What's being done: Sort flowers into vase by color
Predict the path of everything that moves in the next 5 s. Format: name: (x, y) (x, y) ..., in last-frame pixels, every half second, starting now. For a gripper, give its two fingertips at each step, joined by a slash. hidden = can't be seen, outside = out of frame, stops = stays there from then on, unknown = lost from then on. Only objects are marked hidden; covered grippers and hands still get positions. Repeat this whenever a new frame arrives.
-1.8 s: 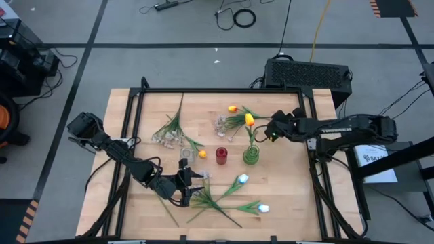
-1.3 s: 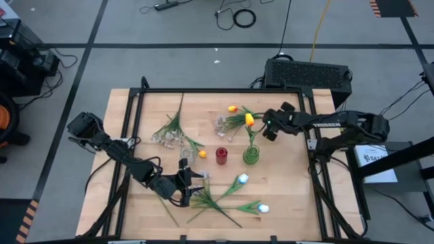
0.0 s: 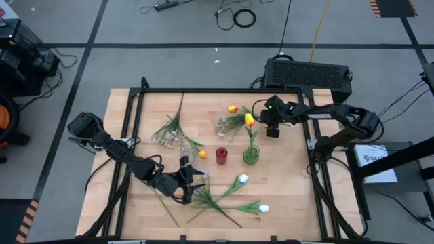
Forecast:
white flower bunch: (237, 122) (238, 121) (238, 120) (238, 120) (237, 119) (237, 119) (237, 118) (237, 118) (237, 118) (236, 114) (240, 98)
robot's right gripper: (265, 121)/(266, 116) (266, 118)/(266, 118) (265, 119)/(265, 119) (261, 118)/(262, 117) (257, 121)/(258, 116) (259, 118)/(259, 118) (256, 119)/(257, 115) (256, 121)/(257, 117) (256, 119)/(257, 118) (258, 116)/(258, 116) (261, 107)/(261, 107)

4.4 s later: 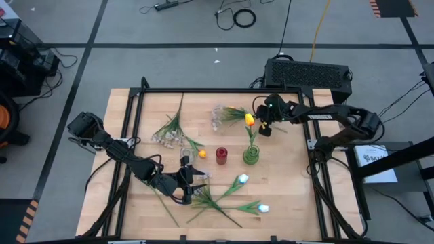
white flower bunch: (236, 117) (235, 104) (256, 73) (255, 91) (253, 108) (235, 138) (203, 154) (199, 156) (194, 159) (190, 157) (187, 151)
robot's left gripper: (206, 174)/(206, 185) (206, 174)/(207, 185) (209, 170)/(210, 181) (211, 153)/(214, 165) (212, 150)/(213, 163) (217, 143)/(218, 164) (227, 141)/(226, 162) (223, 148)/(222, 167) (219, 152)/(219, 162) (218, 154)/(218, 156) (210, 150)/(209, 152)
robot's right gripper: (257, 116)/(257, 116) (259, 112)/(259, 112) (273, 93)/(273, 93) (276, 98)/(276, 98) (254, 123)/(254, 123) (245, 141)/(245, 141) (227, 150)/(227, 150) (222, 151)/(222, 150) (223, 152)/(223, 152) (224, 153)/(224, 151) (234, 155)/(235, 142)

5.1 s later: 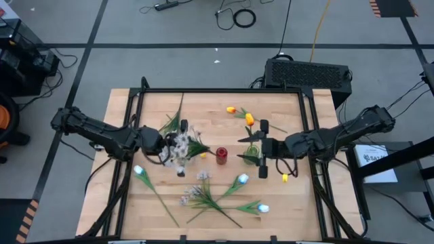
white flower bunch: (186, 150) (198, 146) (200, 145) (202, 144) (204, 146) (206, 148) (207, 150) stops
robot's left gripper: (210, 147)/(210, 149) (217, 143)/(217, 144) (218, 142)/(218, 144) (218, 143)/(218, 144) (219, 144)/(219, 145) (220, 145)/(220, 146) (220, 145)/(220, 147) (218, 147)/(218, 148) stops
robot's right gripper: (237, 155)/(238, 142) (248, 158)/(247, 146) (247, 158)/(247, 146) (247, 158)/(247, 146) (244, 164)/(243, 152) (240, 174)/(239, 162) (231, 193)/(231, 182) (220, 203)/(220, 195) (219, 195)/(220, 187) (221, 191)/(223, 183) (222, 190)/(224, 183)

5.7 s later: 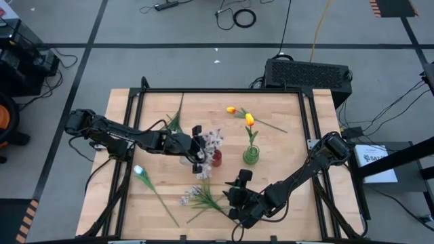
white flower bunch: (207, 200) (207, 200) (207, 200) (207, 200) (207, 200) (207, 200) (208, 200) (207, 202) (207, 202) (222, 204) (244, 198)
robot's left gripper: (216, 146)/(216, 156) (212, 142)/(212, 159) (203, 147)/(203, 163) (196, 150)/(195, 167) (195, 149)/(194, 166) (195, 149)/(194, 165) (195, 149)/(194, 165) (195, 149)/(194, 165) (196, 141)/(197, 158) (195, 135)/(198, 154) (187, 148)/(186, 168)
robot's right gripper: (223, 190)/(225, 182) (223, 190)/(225, 183) (224, 191)/(226, 184) (216, 206)/(218, 197) (214, 211)/(216, 197) (209, 214)/(211, 200) (209, 208)/(211, 199) (210, 203)/(211, 203) (214, 202)/(214, 202) (234, 205)/(234, 205) (266, 195)/(266, 195)

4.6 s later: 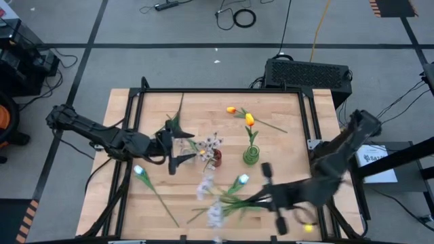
white flower bunch: (226, 205) (248, 197) (269, 177) (282, 176) (266, 184) (257, 187) (253, 187) (249, 185) (247, 181) (249, 177) (251, 177)
robot's left gripper: (195, 136)/(197, 154) (187, 151)/(184, 172) (193, 161)/(190, 184) (215, 169)/(216, 193) (236, 168)/(240, 190) (237, 170)/(240, 193) (242, 178)/(241, 196) (245, 179)/(245, 189) (243, 183)/(243, 184) (230, 178)/(230, 180) (229, 177)/(229, 179)
robot's right gripper: (244, 204)/(244, 203) (263, 194)/(263, 194) (263, 174)/(263, 174) (271, 178)/(270, 177) (256, 184)/(256, 183) (249, 188)/(249, 187) (247, 186)/(247, 185) (244, 184)/(244, 183) (241, 179)/(241, 177) (237, 178)/(238, 164) (238, 182)/(238, 163)

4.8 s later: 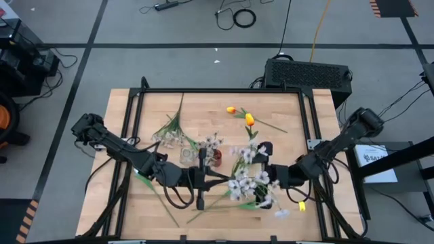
white flower bunch: (251, 178) (252, 175) (252, 174) (254, 170) (252, 167) (256, 167) (267, 171) stops
robot's left gripper: (229, 177)/(229, 179) (230, 174)/(230, 176) (230, 172)/(230, 174) (230, 170)/(230, 172) (229, 172)/(229, 176) (203, 166)/(207, 181) (194, 173)/(200, 185) (201, 155)/(211, 169) (207, 150)/(217, 163) (210, 143)/(220, 156) (214, 143)/(220, 152)
robot's right gripper: (237, 181)/(237, 163) (232, 181)/(232, 161) (231, 181)/(229, 165) (230, 174)/(229, 169) (230, 171)/(230, 171) (236, 169)/(236, 168) (243, 175)/(243, 174) stops

